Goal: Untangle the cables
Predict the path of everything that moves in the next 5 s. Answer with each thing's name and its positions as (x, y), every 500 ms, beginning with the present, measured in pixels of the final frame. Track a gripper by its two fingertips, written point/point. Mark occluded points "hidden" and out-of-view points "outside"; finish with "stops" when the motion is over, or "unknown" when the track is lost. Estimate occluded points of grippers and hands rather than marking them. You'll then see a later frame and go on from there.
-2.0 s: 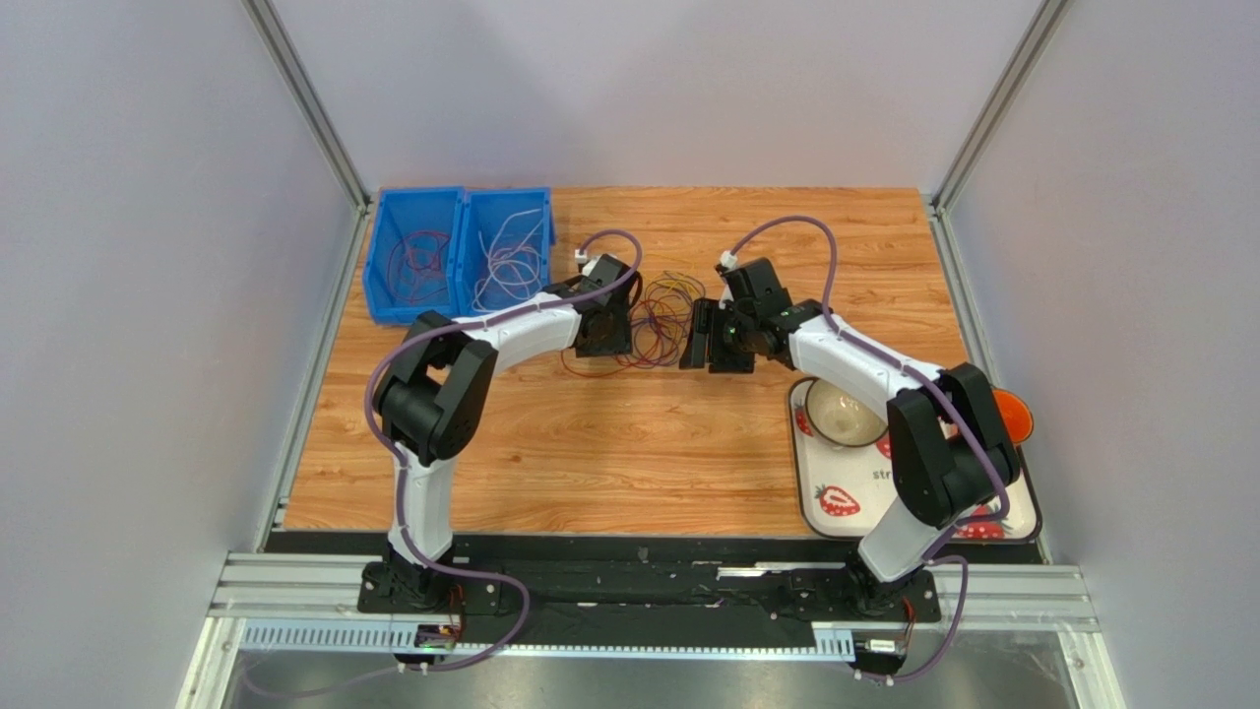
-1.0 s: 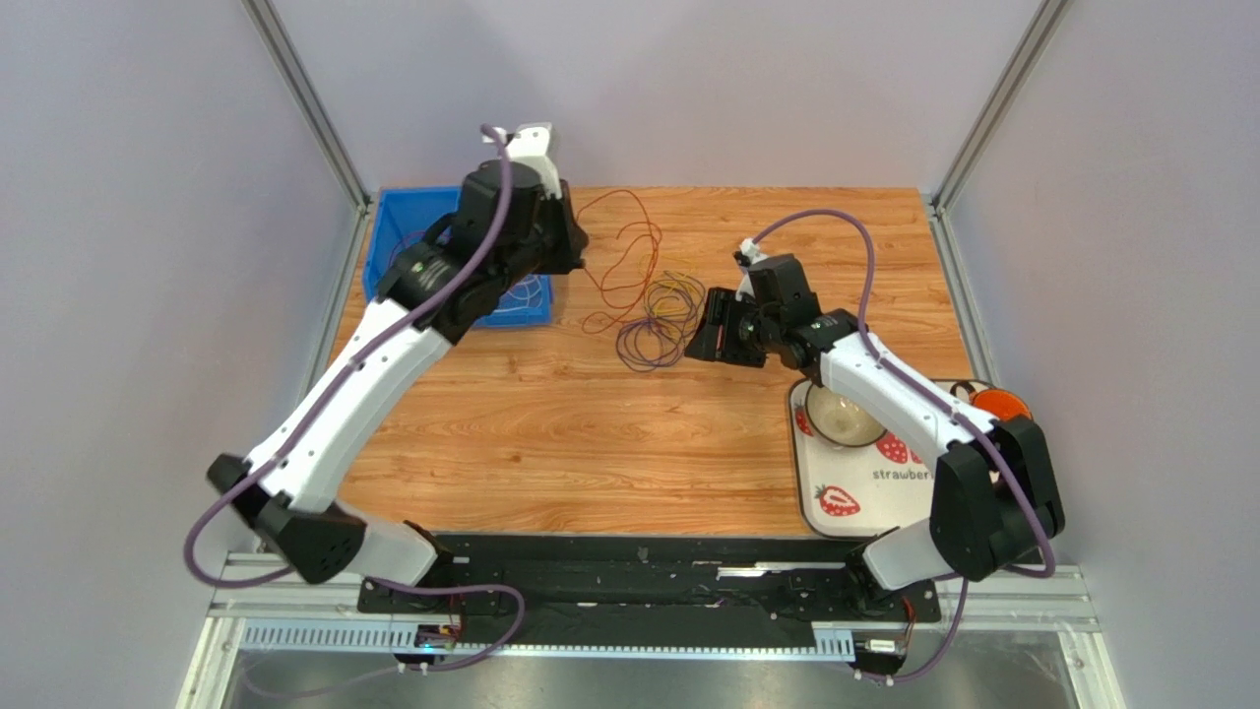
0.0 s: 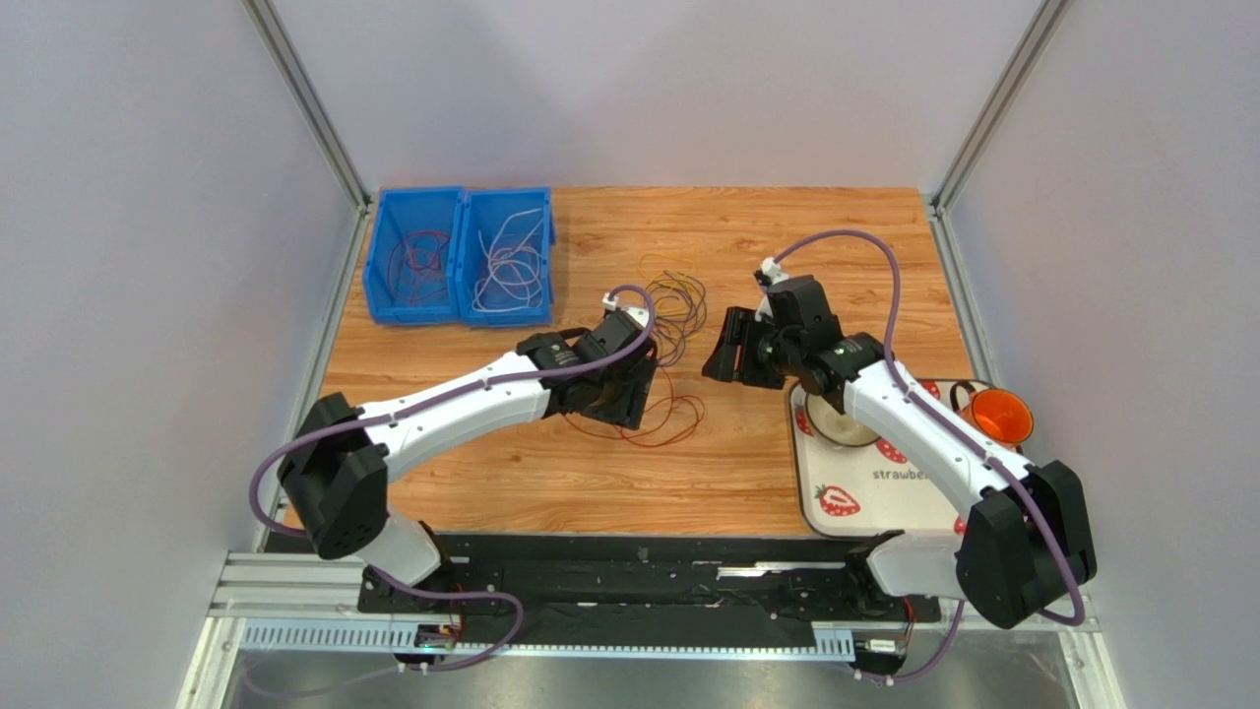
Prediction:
red cable: (638, 412) (638, 412) (638, 412) (651, 410) (652, 404) (618, 350) (557, 300) (521, 222) (489, 250) (441, 247) (414, 210)
robot's left gripper: (597, 406)/(633, 416) (594, 435)/(626, 420) (608, 443)/(633, 427) (634, 429)/(634, 429) (621, 423)/(621, 423) (585, 347)/(585, 347) (503, 284)/(503, 284) (484, 254)/(484, 254) (439, 259)/(439, 259) (398, 248)/(398, 248) (364, 197)/(364, 197)
robot's right gripper: (706, 370)/(734, 374) (711, 380)/(740, 384) (713, 388)/(742, 392) (713, 398)/(741, 401) (709, 400)/(736, 403) (711, 400)/(737, 405) (713, 407)/(739, 412) (712, 411)/(738, 416) (715, 430)/(741, 435) (703, 439)/(731, 442) (690, 431)/(716, 432)

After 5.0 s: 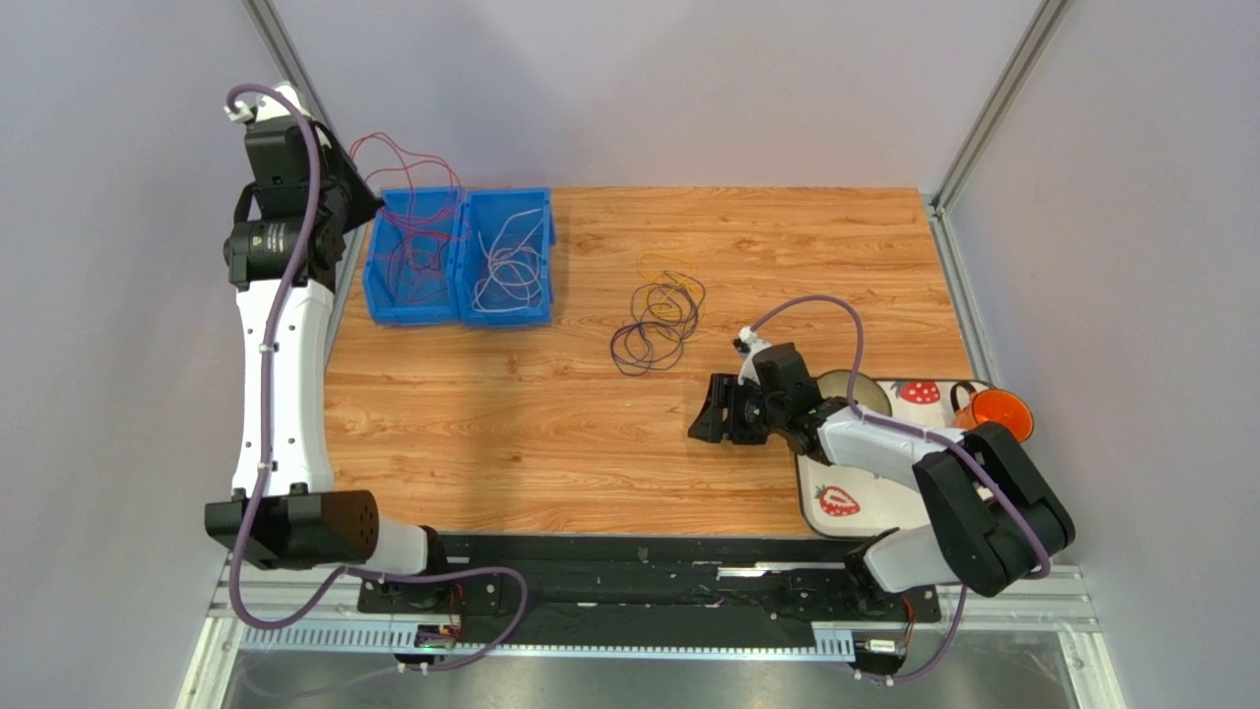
red cable: (412, 207) (412, 227) (416, 253) (419, 266) stops
blue-purple cable: (642, 347) (642, 347) (642, 347) (642, 347) (642, 347) (642, 347) (642, 347) (642, 347) (642, 347) (642, 347) (640, 320)
thin dark purple cable: (638, 347) (638, 347) (638, 347) (638, 347) (638, 347) (638, 347) (638, 347) (638, 347) (638, 347) (638, 347) (631, 300)
robot's left gripper: (362, 193)/(362, 193) (362, 203)/(362, 203) (362, 208)/(362, 208) (355, 211)/(385, 188) (434, 189)/(468, 175) (545, 253)/(577, 253) (611, 328)/(641, 334) (628, 352)/(653, 359) (630, 358)/(651, 364) (637, 359)/(648, 363) (648, 336)/(648, 336)

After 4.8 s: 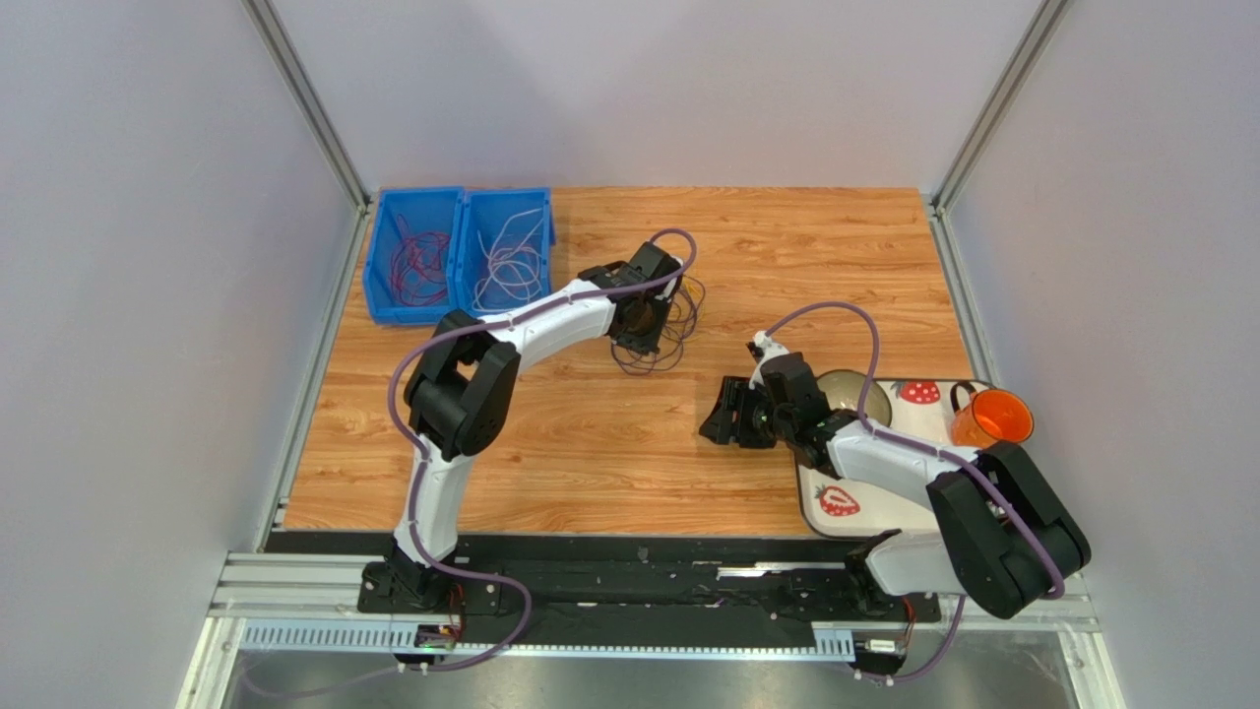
blue-purple cable: (642, 347) (636, 261) (575, 363) (575, 369) (556, 374) (538, 376) stops
thin dark purple cable: (638, 347) (614, 198) (555, 356) (558, 372) (535, 388) (514, 409) (512, 420) (507, 416) (484, 406) (454, 409) (443, 402)
robot's left gripper: (646, 351)/(646, 351) (620, 146)/(620, 146) (589, 348)/(589, 348) (580, 382)/(580, 382) (526, 359)/(526, 359) (506, 406)/(506, 406) (501, 409)/(501, 409) (501, 406)/(501, 406) (457, 393)/(457, 393) (421, 391)/(421, 391) (426, 391)/(426, 391)
robot's right gripper: (701, 429)/(727, 431) (702, 429)/(727, 431) (709, 431)/(736, 433) (685, 395)/(714, 397) (601, 369)/(632, 369) (556, 388)/(588, 385) (574, 385)/(574, 384) (582, 289)/(582, 289) (579, 300)/(621, 293) (574, 349)/(600, 344) (570, 366)/(586, 362)

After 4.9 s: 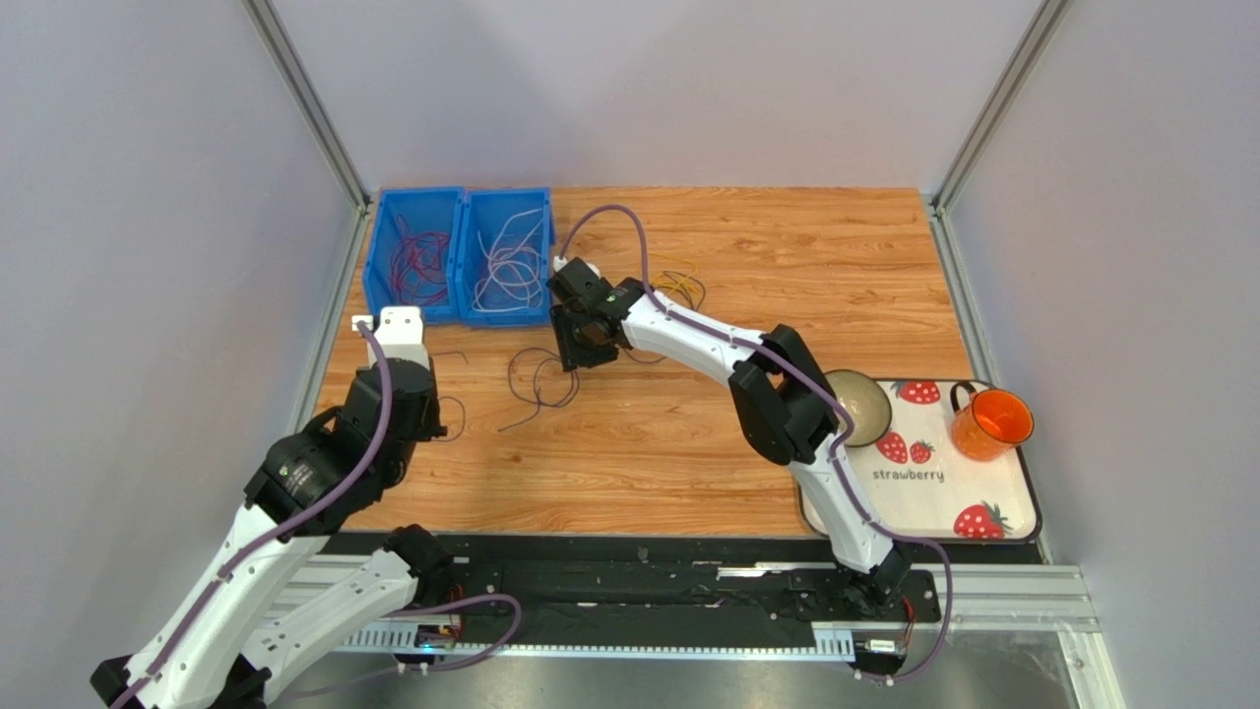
blue-purple cable: (541, 380) (543, 380) (568, 312) (608, 309) (646, 343) (659, 347) (681, 346) (695, 353) (690, 359) (683, 357) (671, 356)
thin dark purple cable: (443, 402) (444, 403) (445, 408) (456, 412) hidden (502, 228) (507, 249) (510, 264) stops
robot's left gripper: (426, 391)/(426, 391) (425, 391)/(425, 391) (425, 391)/(425, 391) (429, 391)/(429, 391) (457, 330)/(457, 330) (496, 189)/(496, 189) (500, 167)/(500, 167) (488, 187)/(532, 186) (542, 292)/(575, 297) (614, 339)/(640, 352) (662, 349)/(662, 349)
robot's right gripper: (570, 366)/(589, 362) (578, 370)/(581, 369) (584, 336)/(584, 336) (649, 241)/(649, 241) (678, 303)/(678, 303) (702, 316)/(702, 316) (726, 325)/(726, 325) (732, 327)/(732, 327) (723, 328)/(723, 328) stops

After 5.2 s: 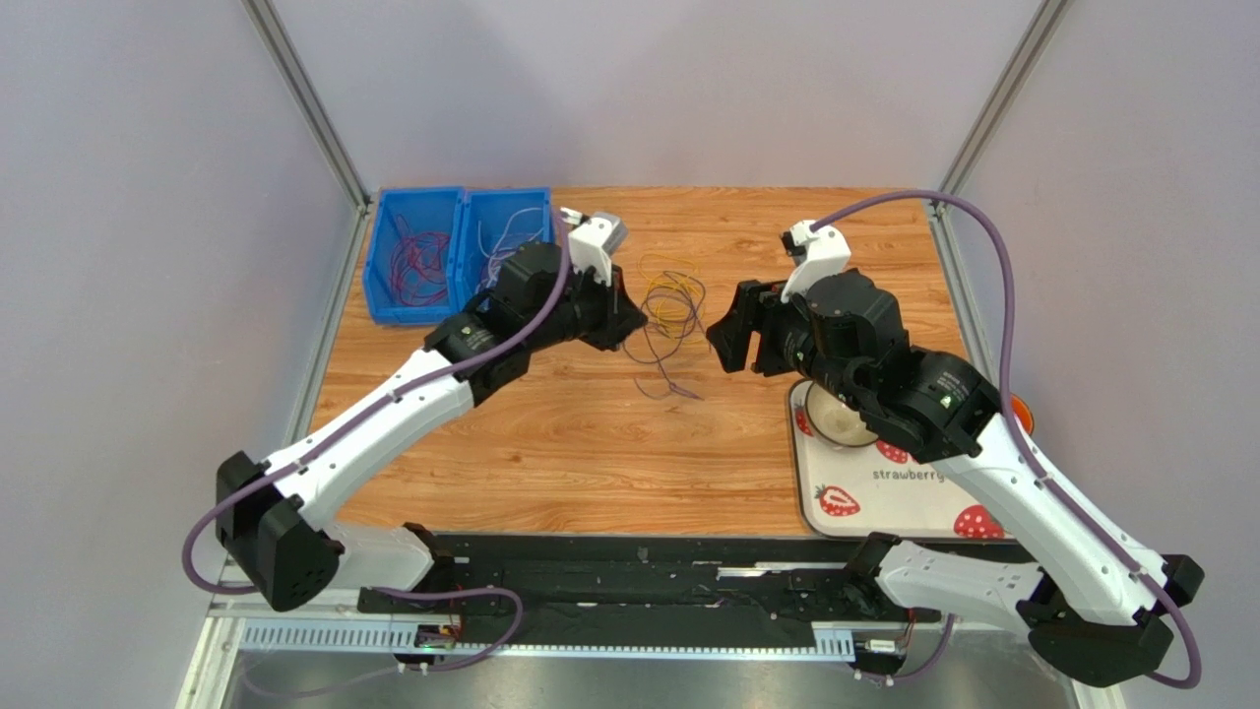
blue-purple cable: (664, 351) (638, 319) (635, 315) (633, 323) (635, 340) (633, 338) (629, 329) (618, 312) (575, 228) (530, 215) (507, 239)
robot's left gripper: (646, 318)/(646, 318) (608, 278)/(608, 278) (608, 288)/(608, 288) (608, 295)/(608, 295) (603, 311)/(603, 311) (604, 310)/(604, 310) (604, 308)/(604, 308) (591, 259)/(591, 259) (549, 195)/(549, 195) (500, 172)/(500, 172) (466, 176)/(478, 173)
robot's right gripper: (712, 330)/(756, 323) (696, 381)/(739, 373) (656, 383)/(686, 374) (655, 362)/(686, 354) (666, 351)/(683, 348) (648, 374)/(666, 369) (637, 397)/(654, 393) (644, 445)/(660, 442) (683, 470)/(700, 467) stops

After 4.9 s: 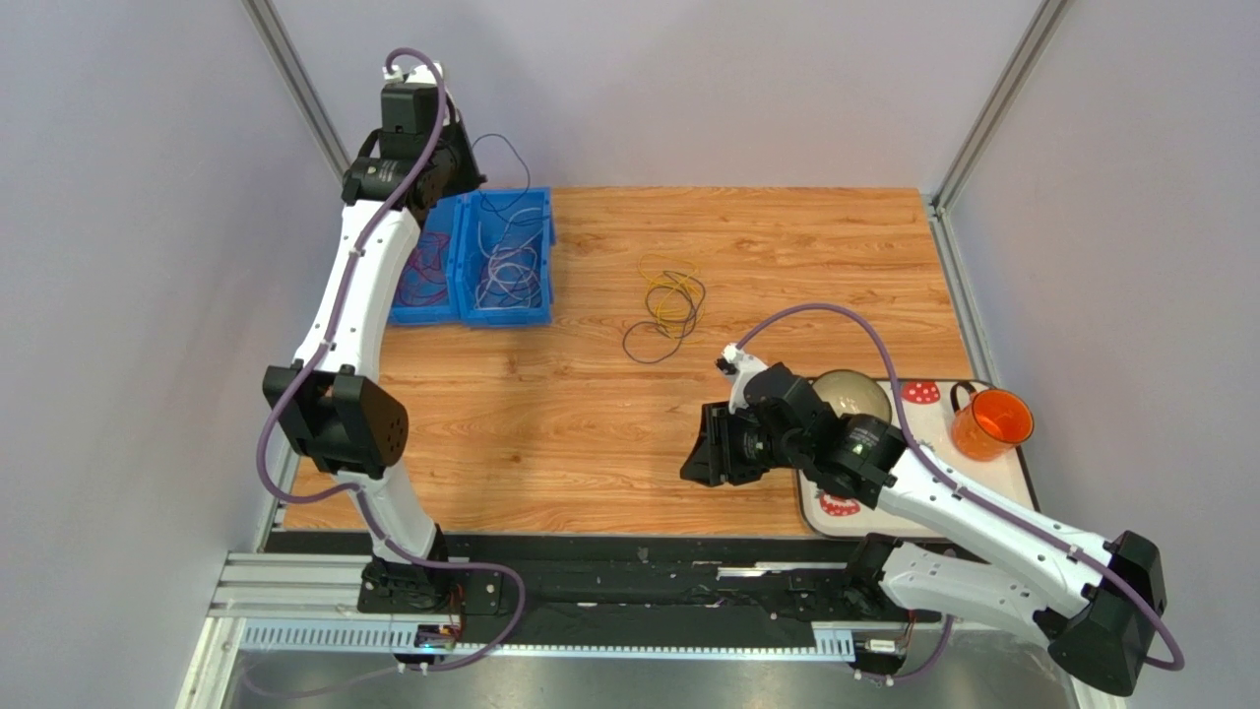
blue-purple cable: (506, 232) (509, 267) stops
black cable: (665, 319) (665, 319) (665, 319) (665, 319) (665, 319) (665, 319) (665, 319) (698, 262) (645, 322) (631, 362) (606, 246)
robot's left gripper: (471, 172)/(473, 172) (463, 194)/(492, 183) (554, 271)/(576, 270) (639, 318)/(664, 322) (673, 309)/(692, 312) (679, 320)/(694, 322) (689, 324)/(692, 324) (699, 264)/(699, 264) (658, 241)/(658, 241) (652, 300)/(652, 300) (594, 207)/(594, 207)
robot's right gripper: (682, 473)/(700, 470) (679, 469)/(697, 465) (689, 401)/(717, 398) (733, 423)/(769, 425) (730, 437)/(763, 440) (723, 447)/(754, 449) (721, 447)/(751, 449) (722, 446)/(753, 447) stops

